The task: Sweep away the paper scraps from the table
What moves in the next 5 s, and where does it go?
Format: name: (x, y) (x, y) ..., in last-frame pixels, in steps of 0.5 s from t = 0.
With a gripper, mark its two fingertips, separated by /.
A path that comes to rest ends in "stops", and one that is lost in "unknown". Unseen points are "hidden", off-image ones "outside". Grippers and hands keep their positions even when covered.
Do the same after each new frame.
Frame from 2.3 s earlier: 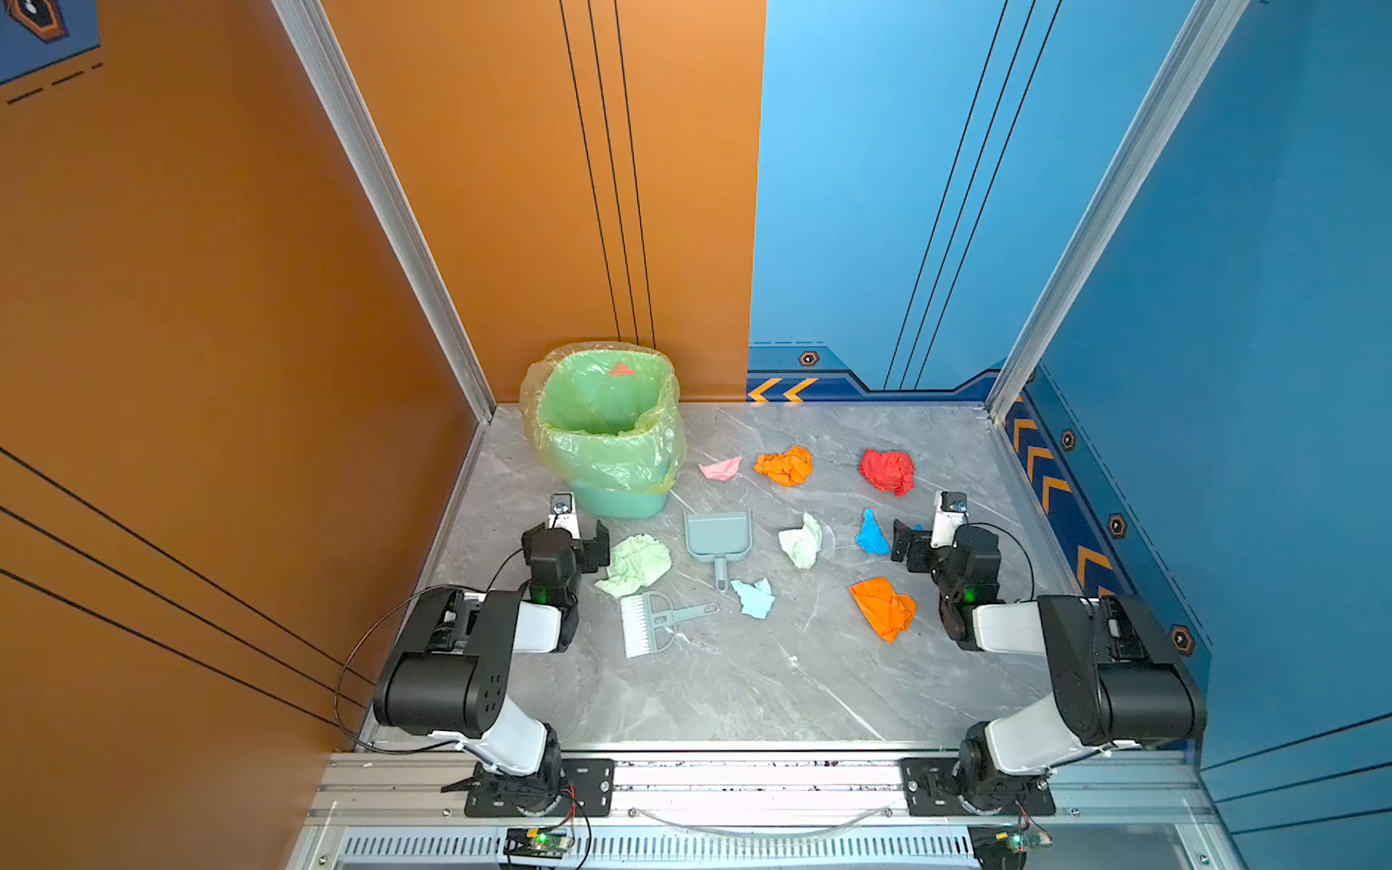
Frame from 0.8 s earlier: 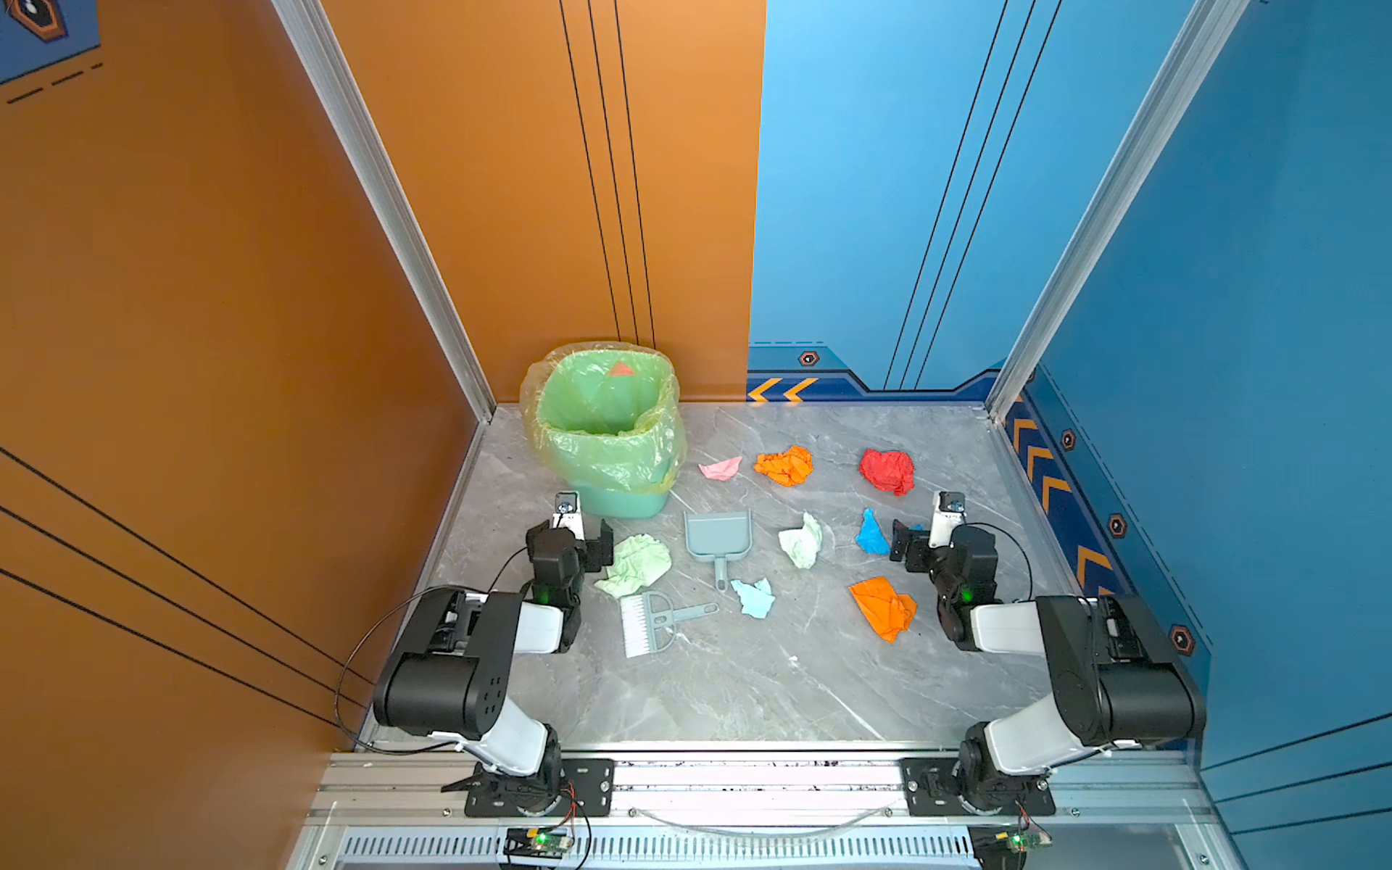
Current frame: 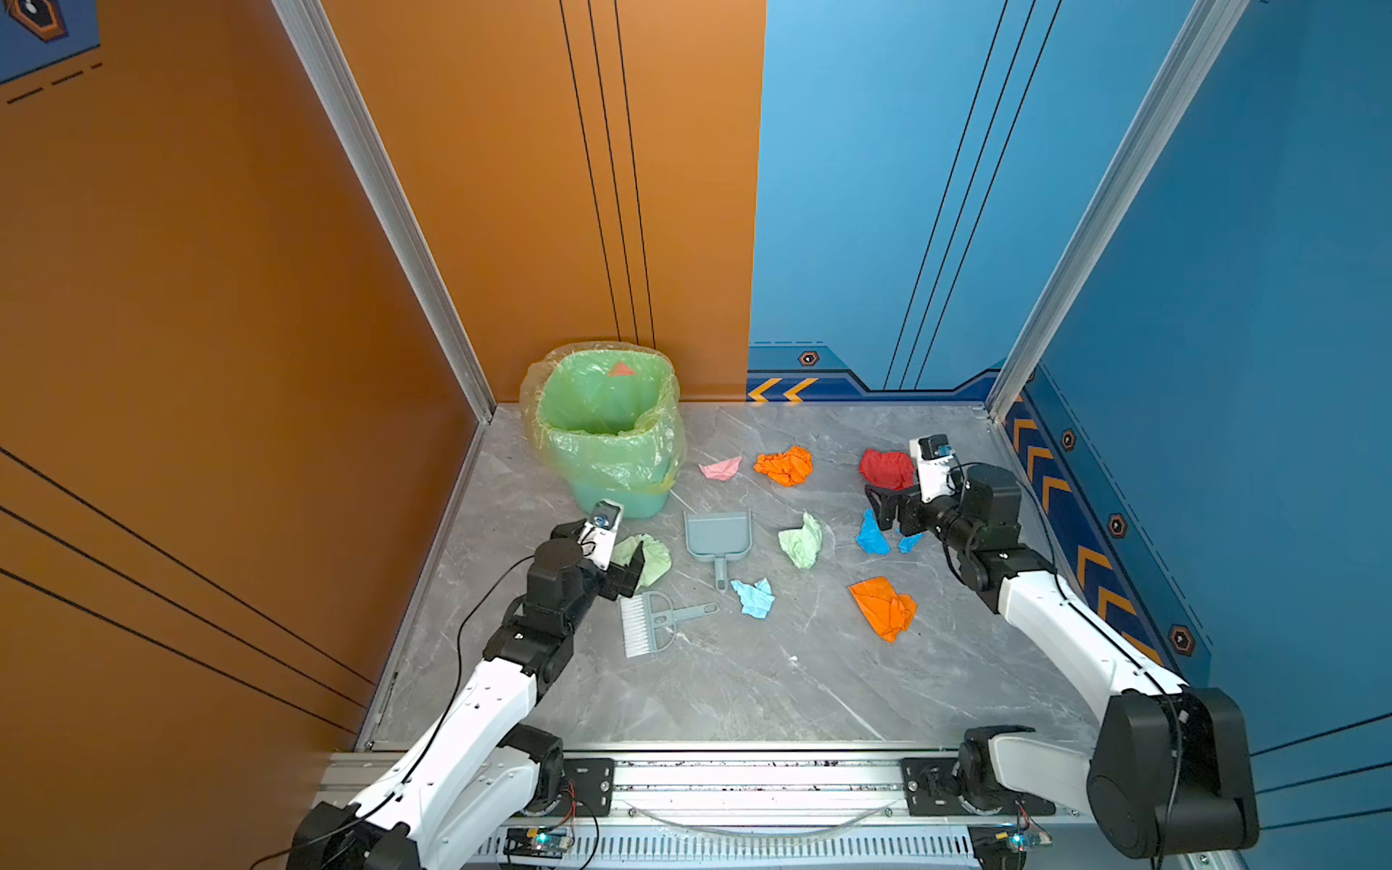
robot's left gripper: (586, 523)/(639, 544) (627, 537)/(666, 579) (632, 562)/(659, 613) (650, 570)/(668, 623) (655, 575)/(668, 629) (656, 579)/(667, 634) (657, 589)/(666, 640) (658, 594)/(666, 640) (660, 598)/(666, 638) stops
robot's right gripper: (868, 489)/(915, 474) (808, 543)/(841, 509) (791, 566)/(819, 528) stops

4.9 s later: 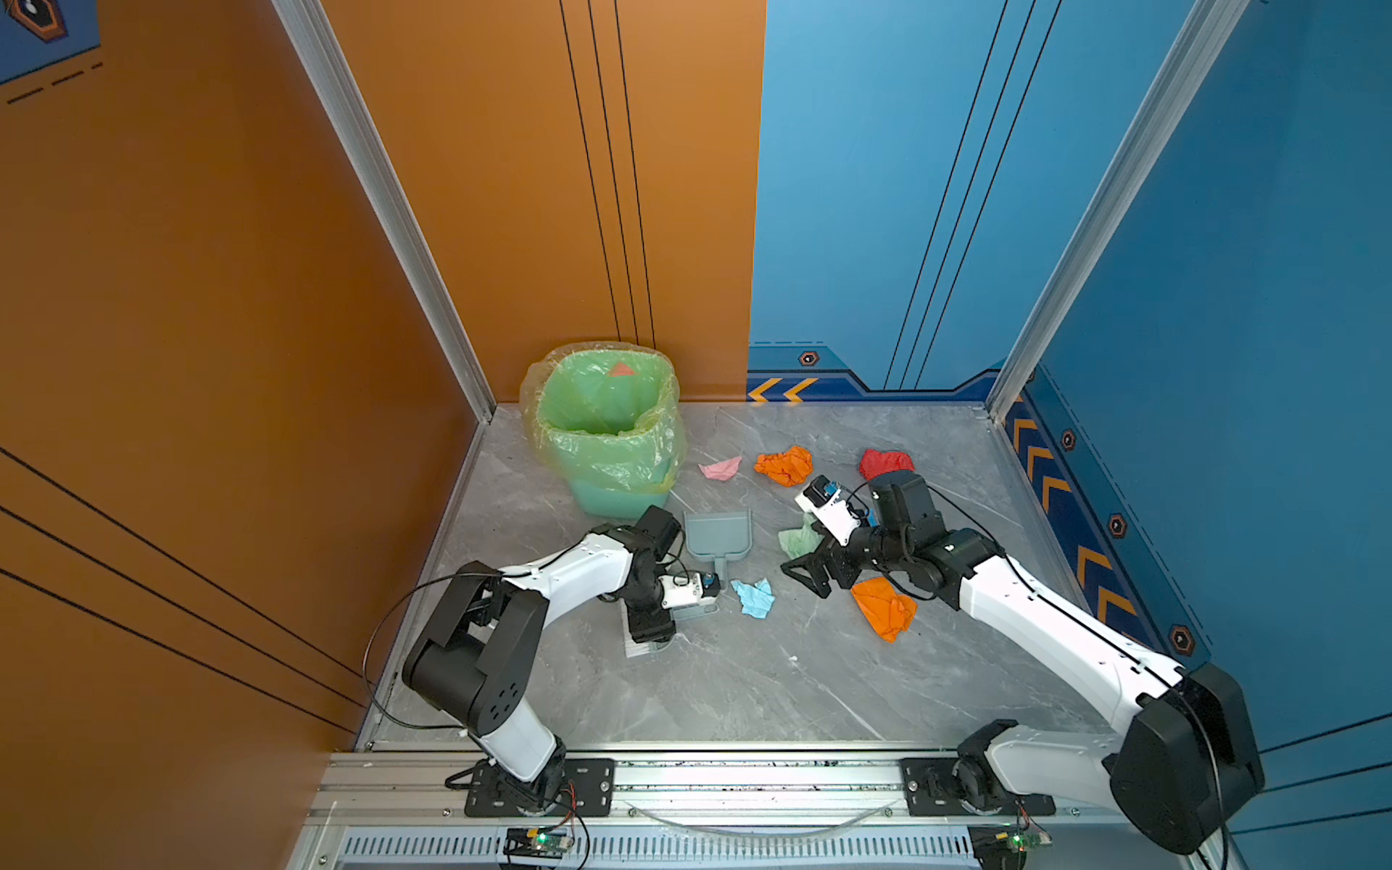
grey-blue hand brush: (655, 622) (655, 622) (655, 622) (656, 622) (658, 623) (661, 624) (674, 614) (688, 605) (701, 599) (712, 591) (718, 585)
robot's left gripper: (661, 607)/(665, 641) (663, 609)/(667, 639) (664, 610)/(668, 637) (664, 612)/(668, 634) (666, 616)/(669, 631) (669, 615)/(671, 628) (683, 598)/(685, 611) (697, 590)/(699, 605) (709, 586)/(710, 600) (719, 578)/(720, 592) (722, 569)/(723, 583)
robot's right gripper: (783, 569)/(812, 530) (783, 568)/(812, 529) (783, 568)/(812, 529) (783, 567)/(812, 529) (782, 564)/(811, 526) (782, 565)/(811, 527) (778, 572)/(798, 531) (768, 572)/(782, 530) (759, 575)/(772, 531) (750, 580)/(760, 535) (745, 579)/(751, 532)

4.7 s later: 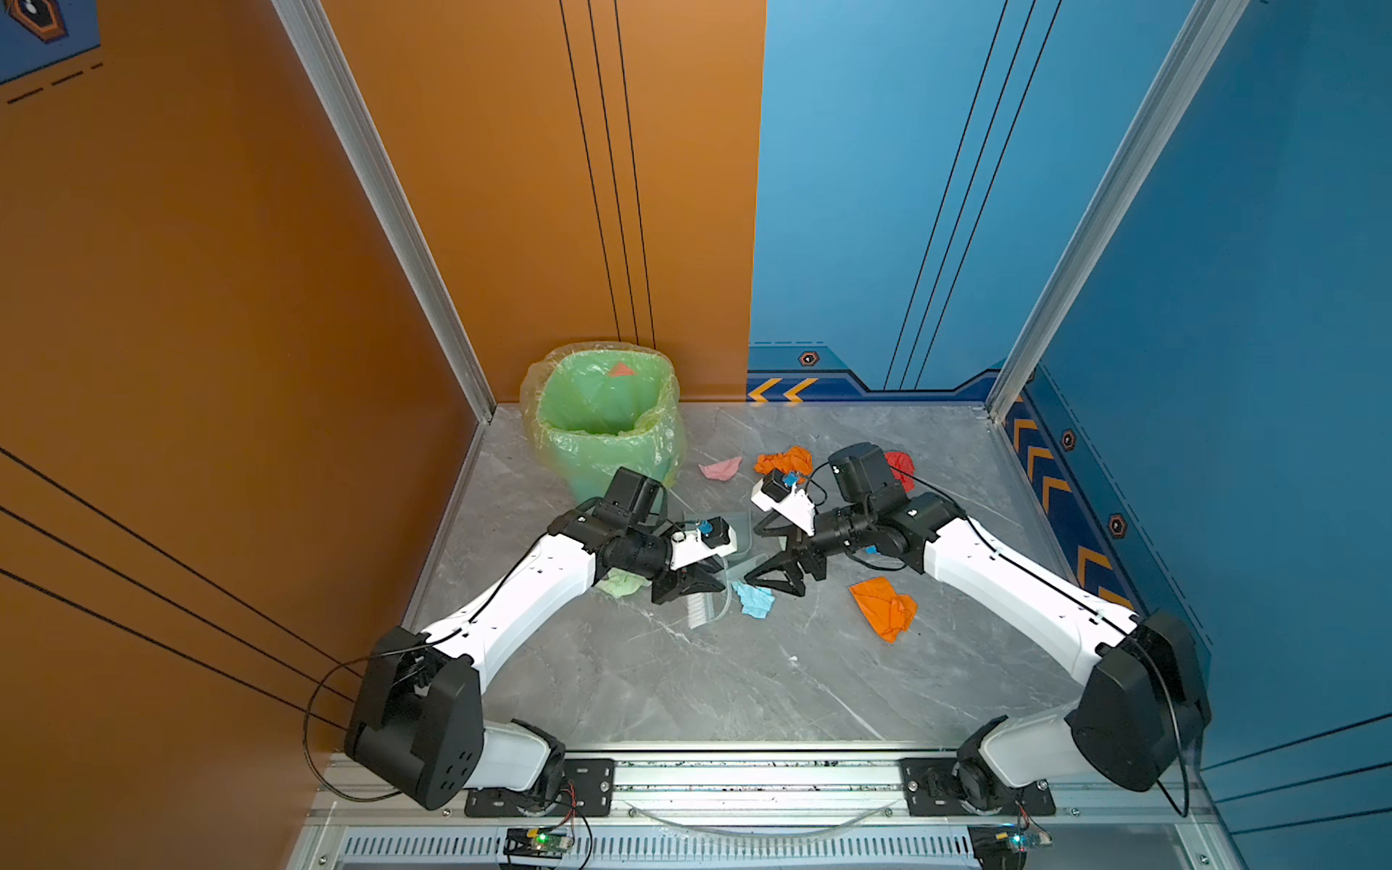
robot's right gripper: (747, 579)/(756, 534) (743, 577)/(749, 528) (735, 582)/(738, 534) (727, 587)/(728, 541) (725, 578)/(726, 540) (723, 574)/(723, 540) (720, 575)/(720, 546) (722, 573)/(721, 553) stops

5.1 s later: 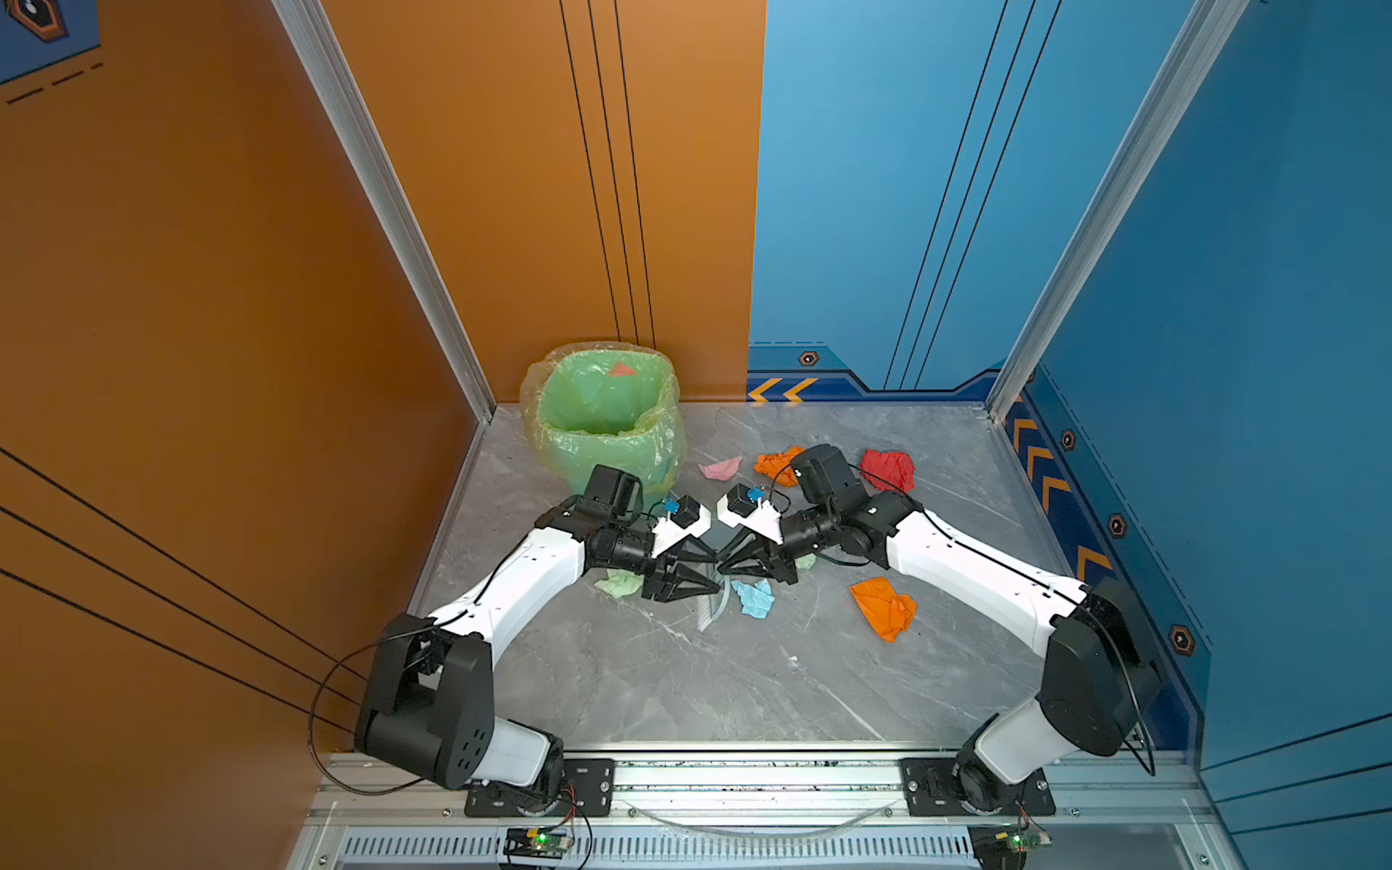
grey-blue hand brush: (724, 581) (733, 579) (755, 550) (766, 527) (776, 503) (785, 489) stops
robot's left gripper: (718, 560)/(718, 589) (691, 550)/(703, 601) (648, 525)/(689, 547) (660, 558)/(710, 569) (683, 560)/(737, 567) (675, 583)/(728, 588) (685, 577)/(737, 579) (702, 567)/(753, 569) (705, 569)/(750, 570) (712, 569)/(739, 569) (719, 566)/(729, 566)
robot's right gripper: (720, 569)/(719, 560) (732, 567)/(732, 558) (756, 536)/(758, 529) (782, 505)/(788, 499) (795, 472)/(802, 469) (791, 476)/(799, 473) (795, 473)/(803, 470) stops

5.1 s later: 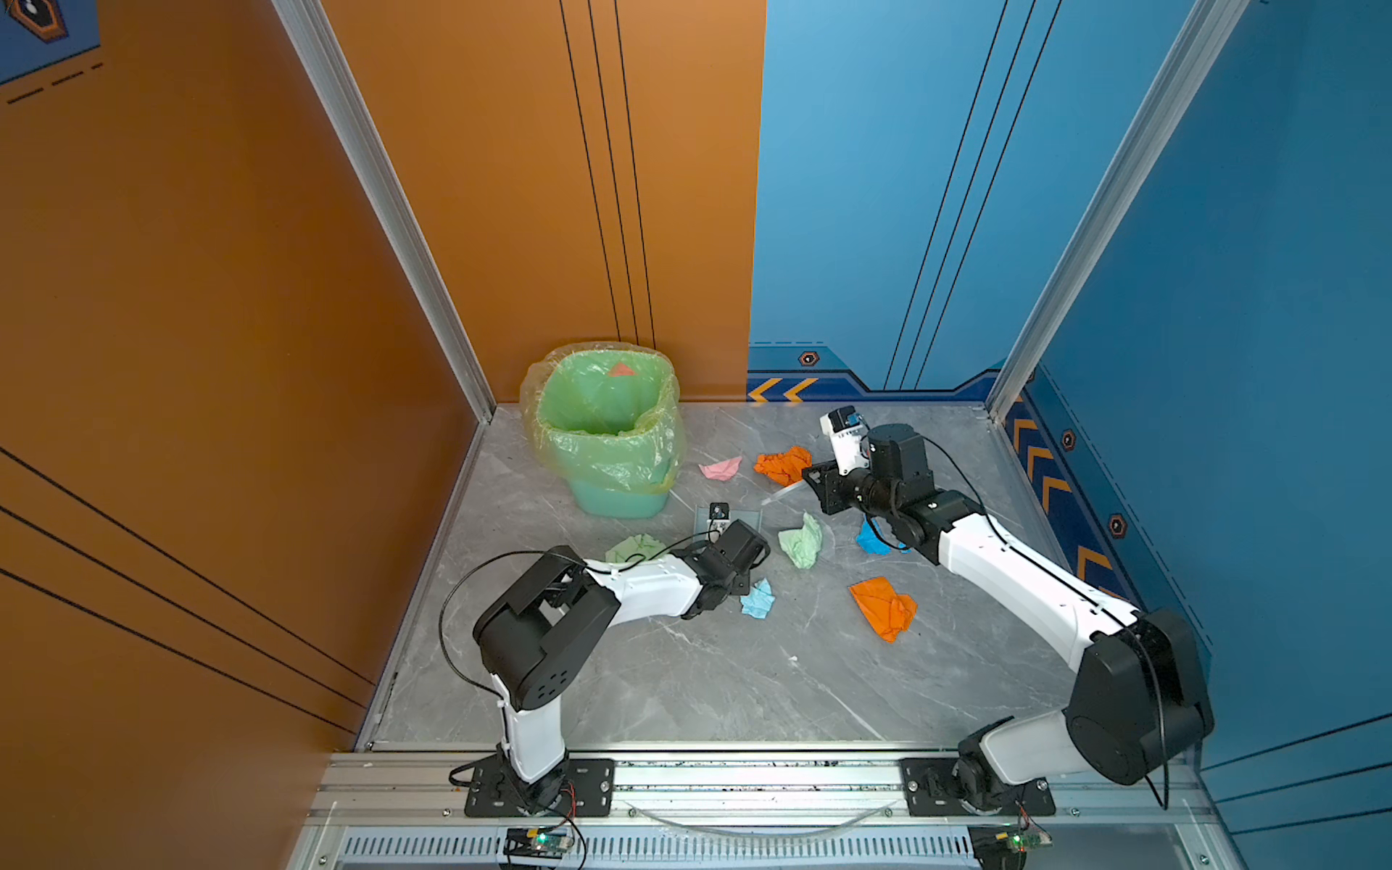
grey-blue hand brush: (790, 489) (790, 483) (775, 483) (735, 498) (687, 529) (668, 546) (696, 559) (730, 538) (731, 515) (713, 542) (710, 549)
grey-blue dustpan: (726, 537) (720, 533) (691, 558) (646, 609) (631, 620) (629, 626) (629, 631) (636, 619) (662, 608) (673, 602) (677, 604)
large light green crumpled paper: (633, 565) (633, 565) (633, 565) (633, 565) (633, 565) (633, 565) (657, 561) (698, 552) stops
robot's left gripper: (720, 565)/(729, 566) (715, 555)/(724, 555) (674, 604)/(685, 604) (635, 655)/(646, 653) (623, 666)/(634, 664) (619, 671)/(630, 669) (617, 671)/(628, 670) (626, 660)/(637, 660) (648, 644)/(659, 645) stops
robot's right gripper: (805, 472)/(812, 470) (807, 470)/(815, 468) (800, 460)/(808, 457) (748, 488)/(755, 483) (697, 519)/(703, 513) (678, 532)/(684, 527) (703, 546)/(709, 539) (743, 521)/(750, 515) (736, 509)/(742, 504) (716, 536)/(722, 530) (714, 545)/(719, 538)

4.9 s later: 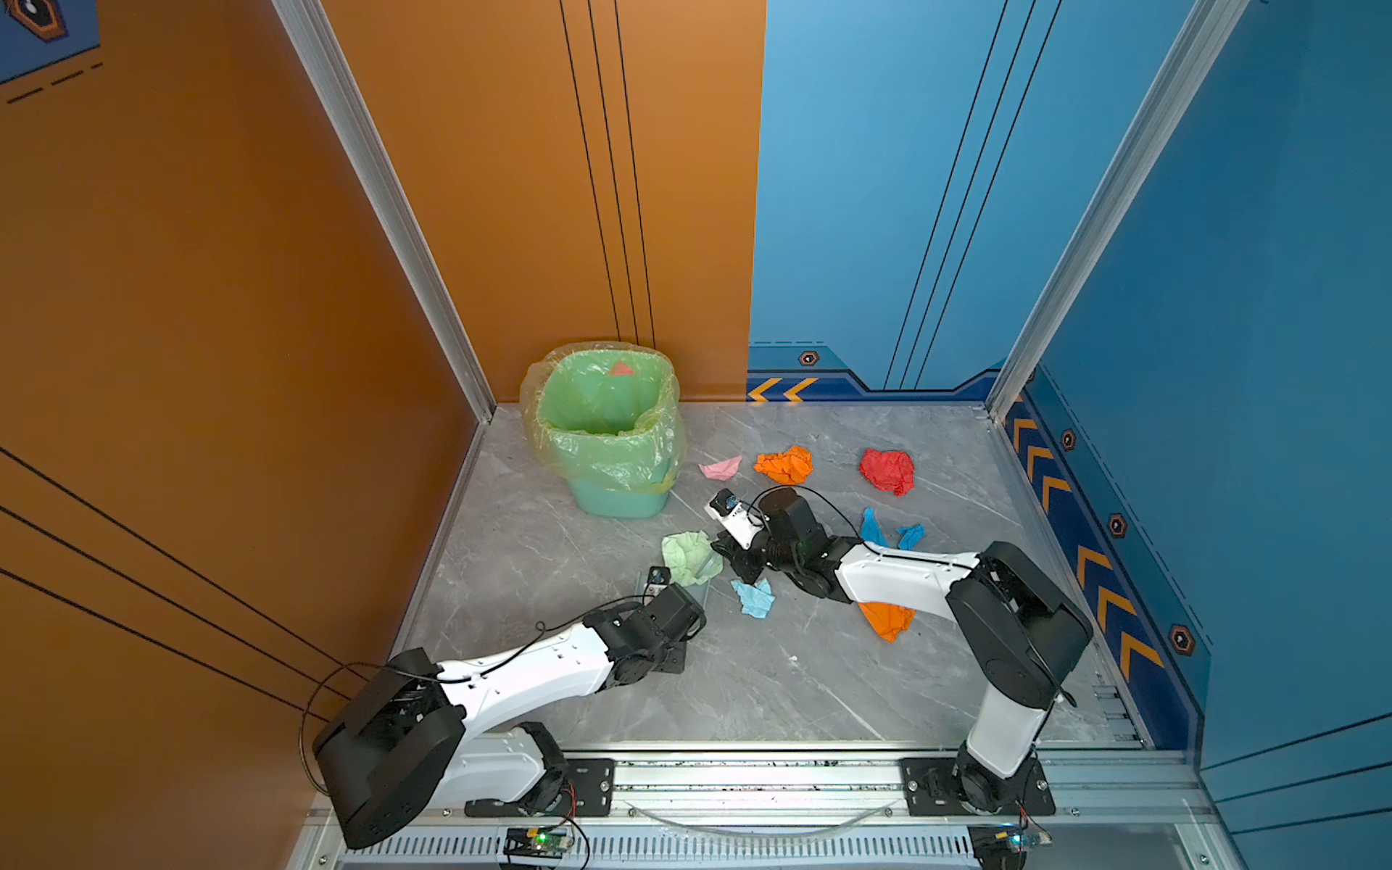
grey-blue hand brush: (709, 550) (711, 542) (713, 524) (705, 537) (705, 535) (705, 544) (713, 548) (704, 573) (709, 584) (726, 560) (745, 529)
large light green crumpled paper: (689, 559) (689, 559) (689, 561) (687, 561) (683, 557) (683, 555) (689, 561) (689, 590) (689, 606) (692, 597) (695, 582)
robot's right gripper: (713, 546)/(718, 539) (713, 535)/(719, 528) (717, 513)/(722, 507) (710, 528)/(716, 521) (710, 521)/(716, 515) (714, 530)/(719, 523) (719, 537)/(723, 530) (705, 563)/(709, 554) (708, 580)/(711, 572) (724, 540)/(728, 533) (743, 507)/(748, 501)

